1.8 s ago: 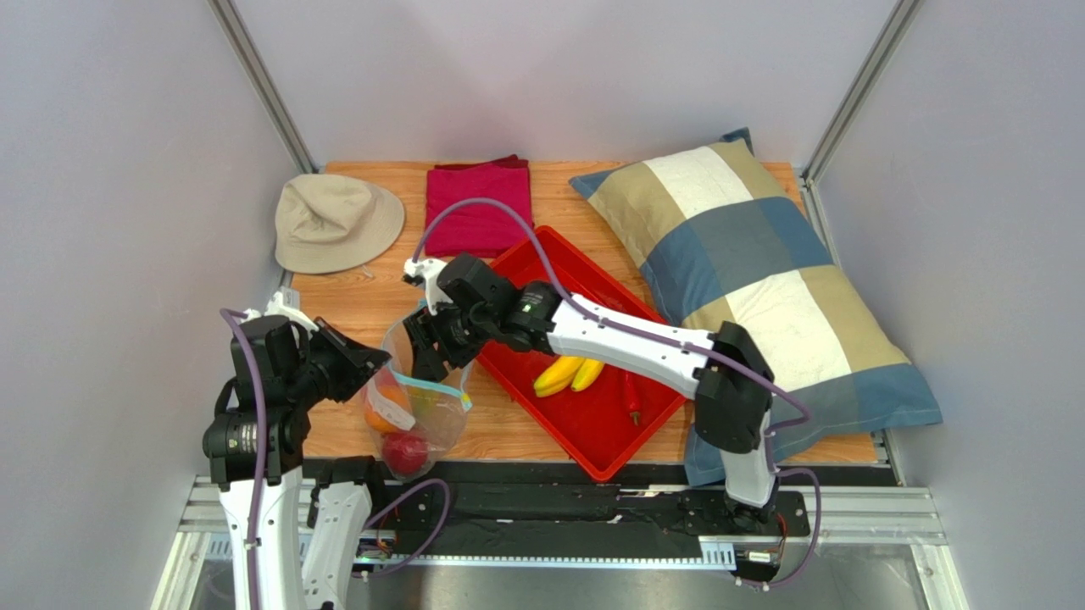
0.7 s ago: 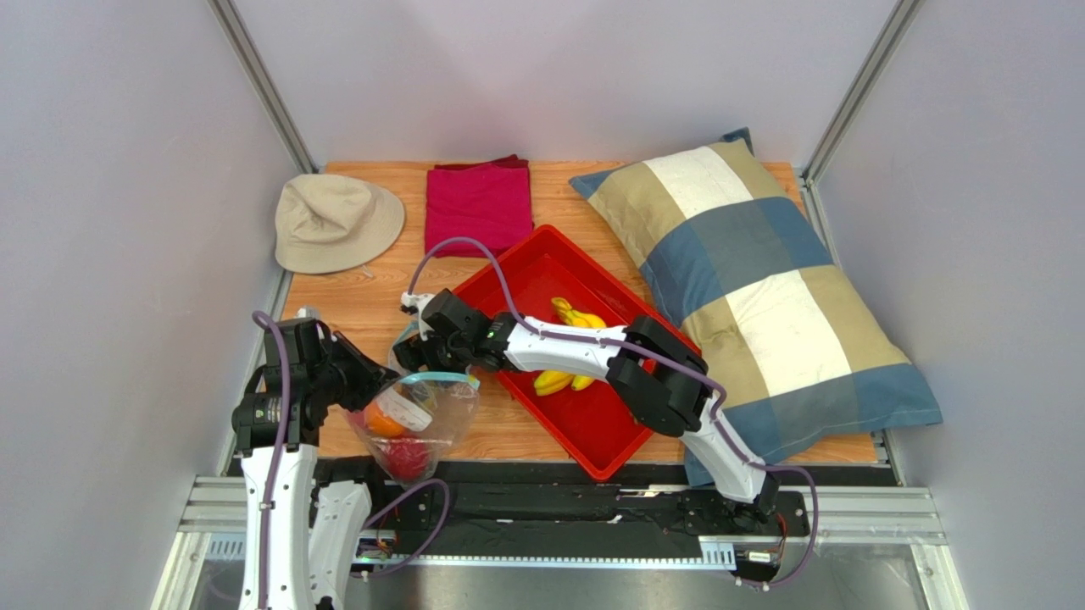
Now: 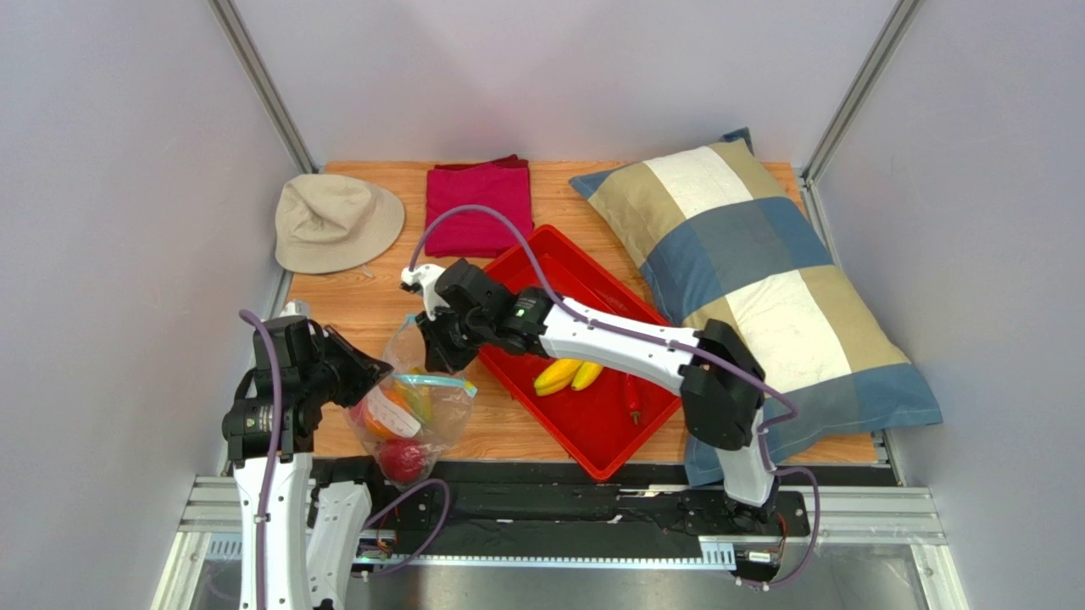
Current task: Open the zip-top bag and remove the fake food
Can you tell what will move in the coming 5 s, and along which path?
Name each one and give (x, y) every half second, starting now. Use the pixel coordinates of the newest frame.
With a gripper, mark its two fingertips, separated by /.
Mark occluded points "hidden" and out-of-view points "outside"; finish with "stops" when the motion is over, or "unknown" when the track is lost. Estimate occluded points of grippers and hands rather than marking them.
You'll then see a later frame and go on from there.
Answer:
clear zip-top bag: (412, 405) (412, 407) (407, 417) (403, 422) (418, 400) (435, 379) (441, 392) (439, 403) (437, 403) stops
yellow-green mango: (414, 402) (415, 403) (413, 407) (408, 414) (407, 387) (415, 360) (441, 379) (448, 389) (449, 391) (446, 392) (441, 400)
red tomato: (368, 415) (370, 419) (356, 421) (348, 427) (404, 418) (455, 407) hidden hidden hidden hidden hidden
orange fruit: (385, 415) (385, 417) (380, 421) (374, 427) (395, 413) (418, 398) (418, 402) (412, 407) (410, 406) (408, 408) (403, 417)
red pomegranate: (400, 459) (402, 459) (401, 463) (397, 464) (425, 444) (454, 428) (453, 435) (448, 441) (447, 442) stops
robot's right gripper: (428, 369)/(429, 368) (420, 381)/(428, 375) (401, 398)/(428, 381) (384, 413)/(415, 394) (413, 409)/(433, 391) (425, 378)/(444, 364) (419, 390)/(450, 378) (429, 403)/(458, 379) (428, 398)/(459, 366) (423, 395)/(448, 368) (421, 409)/(447, 383)

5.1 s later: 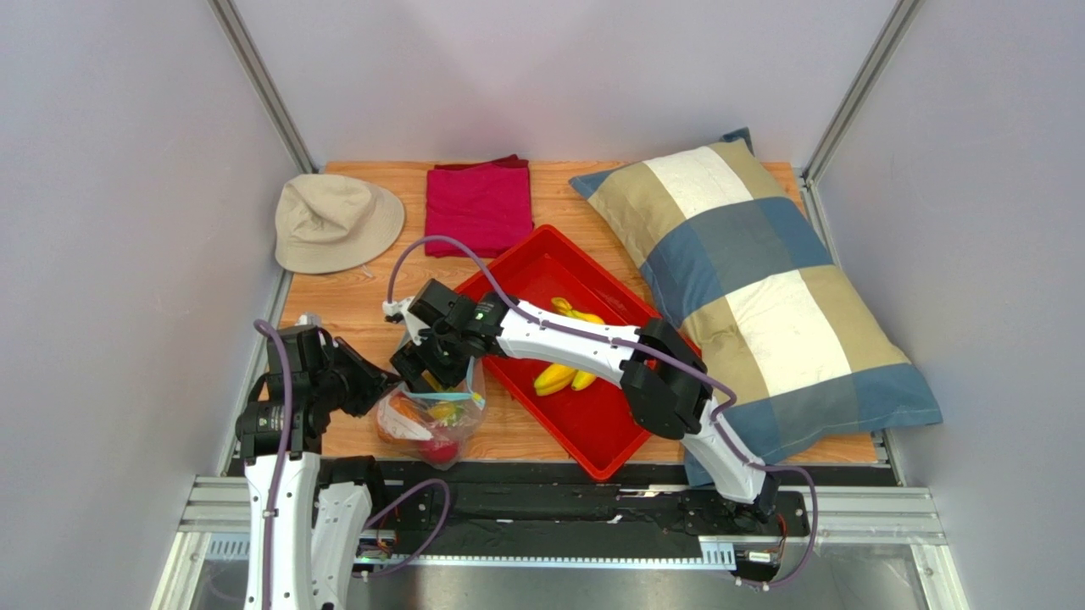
clear zip-top bag: (431, 408) (431, 407) (431, 393) (431, 384) (434, 382) (434, 387) (431, 397) (429, 400) (426, 393) stops
yellow-green mango: (441, 402) (443, 395) (458, 323) (550, 335) (531, 354) stops
red tomato: hidden hidden (427, 383) (424, 379) (429, 375) (425, 380) (422, 387) (423, 388) (419, 372) (404, 376) hidden
red pomegranate: (439, 447) (439, 449) (437, 447) (438, 442) (439, 437) (436, 438) (426, 445) (427, 445) (439, 434) (441, 429) (441, 422)
robot's left gripper: (400, 378)/(400, 378) (401, 379)/(401, 379) (395, 373)/(395, 373) (392, 352)/(392, 352) (401, 347)/(401, 347) (399, 348)/(399, 348) (401, 357)/(401, 357) (398, 355)/(398, 355) (401, 368)/(401, 368) (401, 384)/(401, 384) (403, 399)/(403, 399)
robot's right gripper: (420, 409)/(446, 383) (421, 406)/(444, 382) (443, 318)/(468, 298) (534, 337)/(569, 322) (473, 316)/(504, 295) (433, 381)/(443, 373) (431, 428)/(446, 413) (412, 422)/(441, 399) (392, 390)/(428, 378) (380, 398)/(420, 381) (375, 395)/(413, 376)

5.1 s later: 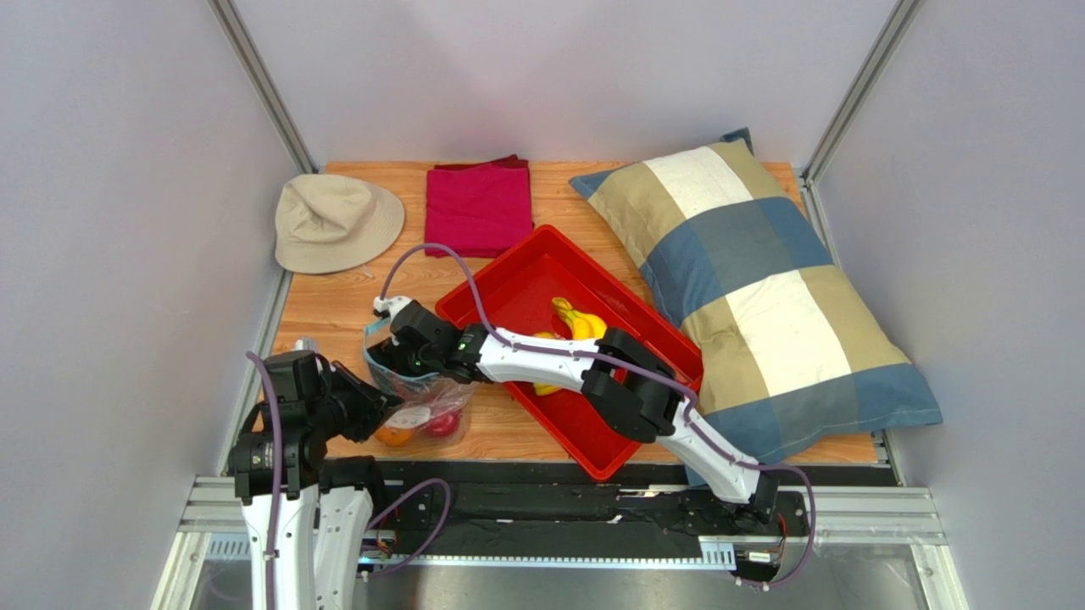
clear zip-top bag: (420, 391) (439, 383) (457, 383) (460, 383) (461, 385) (459, 384) (457, 381) (456, 380) (456, 380) (455, 384) (453, 396)
red tomato: hidden hidden (464, 379) (463, 359) (462, 360) (458, 361) hidden (595, 329) (609, 330) stops
orange fruit: (395, 430) (417, 405) (430, 395) (442, 395) (443, 396) (440, 394) (441, 388) stops
red pomegranate: (441, 420) (463, 420) (472, 426) stops
yellow banana bunch: (575, 349) (575, 349) (575, 349) (575, 349) (575, 349) (575, 349) (574, 354) (574, 373) stops
robot's left gripper: (402, 399)/(402, 399) (397, 389)/(397, 389) (398, 381)/(412, 364) (409, 360)/(428, 332) (424, 346)/(430, 336) (426, 360)/(426, 360) (423, 362)/(423, 362) (424, 355)/(424, 355) (424, 356)/(424, 356) (421, 361)/(421, 361) (414, 377)/(414, 377)
robot's right gripper: (379, 394)/(413, 374) (413, 390)/(439, 365) (449, 384)/(475, 361) (441, 378)/(470, 359) (442, 380)/(473, 364) (442, 368)/(473, 351) (537, 286)/(571, 275) (558, 325)/(602, 309) (478, 328)/(493, 316) (449, 373)/(460, 363) (422, 407)/(447, 383)

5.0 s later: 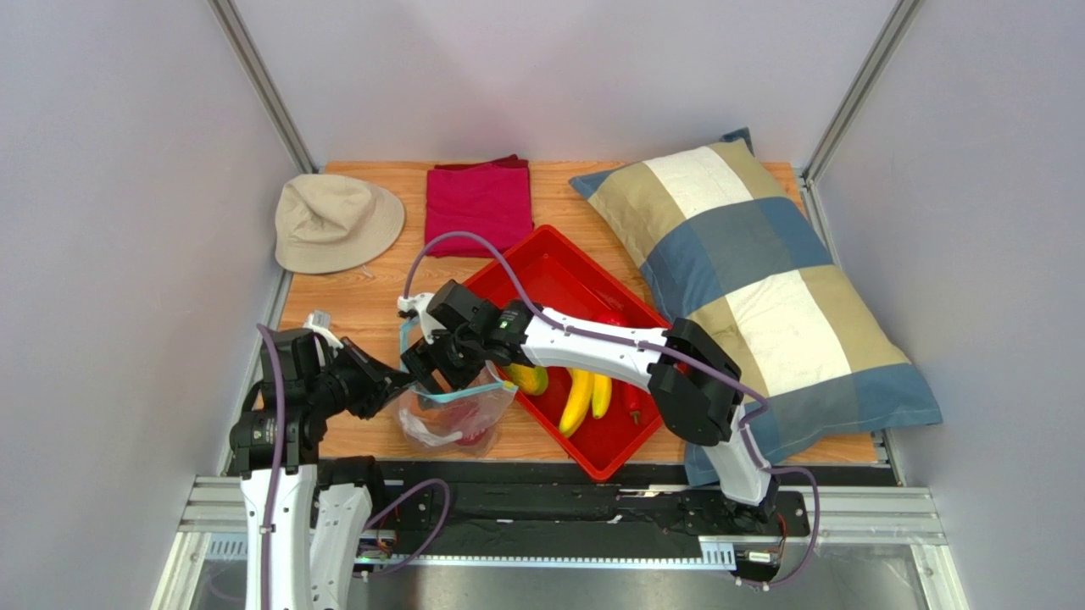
clear zip-top bag: (453, 396) (443, 403) (442, 404) (444, 386) (448, 369) (446, 369) (437, 368) (433, 366) (435, 368) (437, 375) (439, 386)
orange fruit: (437, 383) (426, 400) (425, 394) (428, 381) (426, 378) (434, 363) (498, 322) (560, 306) (568, 319) (568, 319) hidden
red pomegranate: (471, 432) (461, 430) (459, 435) (466, 422) (471, 408) (460, 408) (449, 408) (448, 409) (451, 412) (450, 417) (444, 424)
robot's left gripper: (414, 377)/(414, 377) (406, 403)/(406, 403) (409, 403)/(409, 403) (395, 373)/(395, 373) (399, 367)/(399, 367) (401, 344)/(401, 344) (396, 362)/(396, 362) stops
robot's right gripper: (422, 407)/(447, 383) (412, 428)/(442, 398) (410, 426)/(429, 406) (428, 400)/(448, 376) (440, 402)/(457, 376) (422, 390)/(442, 365) (518, 312)/(546, 292) (548, 331)/(584, 317) (502, 319)/(541, 291) (435, 365)/(450, 347) (448, 399)/(459, 385)

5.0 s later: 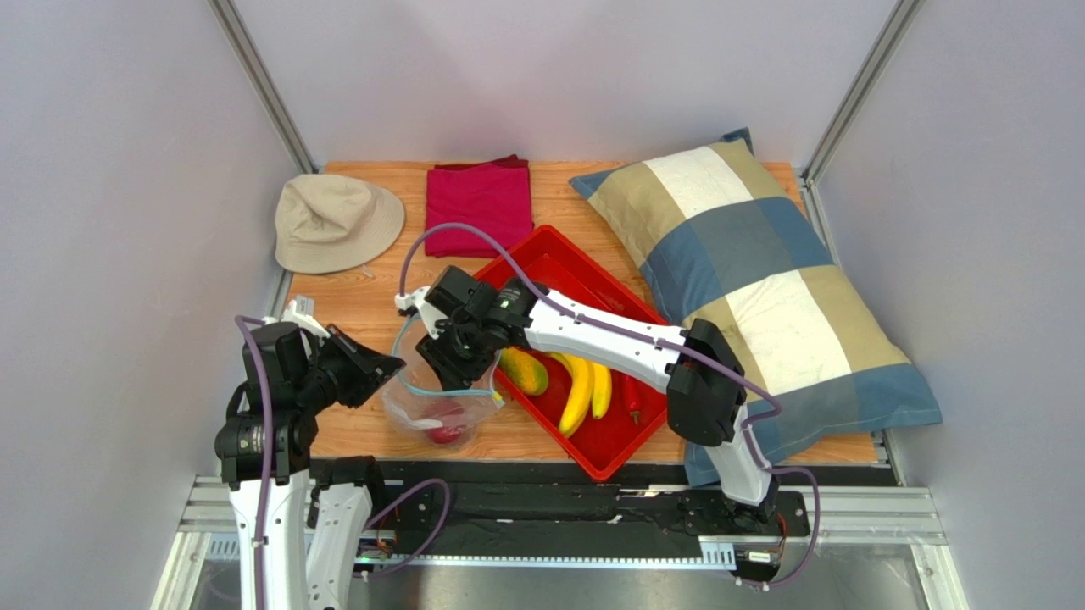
clear zip-top bag: (439, 385) (439, 403) (436, 408) (441, 423) (431, 433) (443, 400) (446, 382) (443, 381) (449, 385) (450, 366) (452, 346)
red pomegranate: (444, 424) (439, 435) (441, 444) (423, 449) (407, 449) (430, 401) (433, 380) (430, 378) (423, 372) (421, 337) (422, 326)
robot's left gripper: (402, 360)/(402, 360) (404, 368)/(404, 368) (406, 379)/(406, 379) (406, 391)/(406, 391) (406, 389)/(406, 389) (395, 375)/(395, 375) (388, 368)/(388, 368) (378, 349)/(378, 349) (398, 354)/(398, 354) (392, 348)/(392, 348) (403, 357)/(403, 357)
robot's right gripper: (449, 395)/(459, 382) (439, 420)/(449, 408) (434, 433)/(452, 411) (434, 454)/(457, 428) (433, 469)/(446, 451) (448, 418)/(463, 396) (449, 398)/(465, 378) (453, 411)/(460, 395) (433, 392)/(446, 376) (439, 374)/(460, 360) (424, 348)/(447, 336)

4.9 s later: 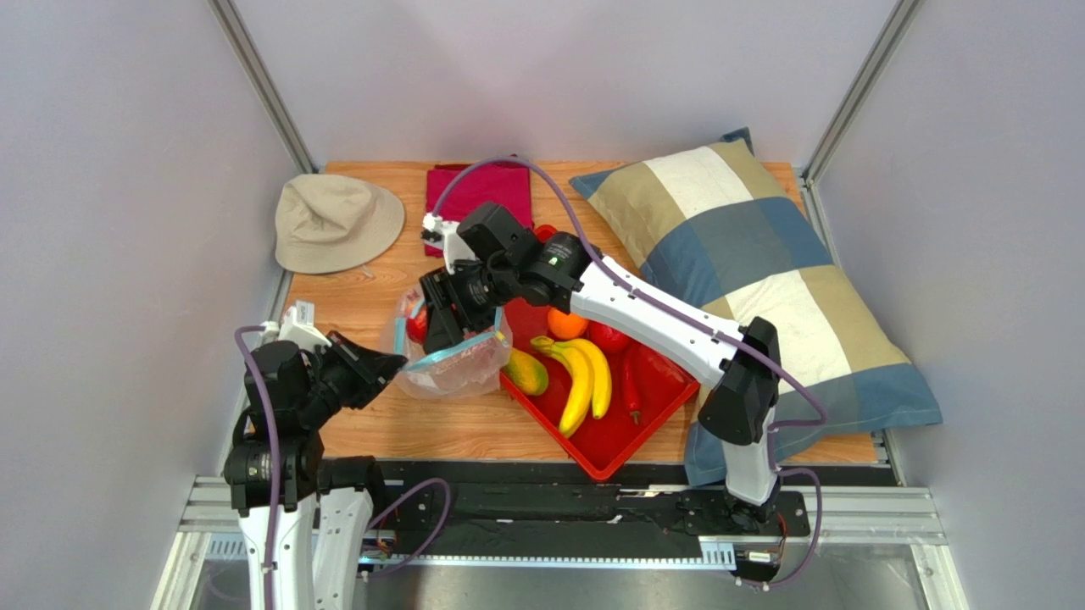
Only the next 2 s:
clear zip-top bag: (453, 346) (444, 349) (419, 354) (379, 350) (366, 358)
red pomegranate: (424, 325) (412, 330) (430, 321) (501, 284) (515, 312)
robot's left gripper: (403, 357)/(403, 357) (406, 353)/(406, 353) (386, 345)/(386, 345) (351, 339)/(351, 339) (348, 324)/(349, 323)
robot's right gripper: (429, 347)/(452, 335) (403, 344)/(427, 344) (433, 362)/(451, 365) (514, 297)/(537, 297) (521, 328)/(559, 323)

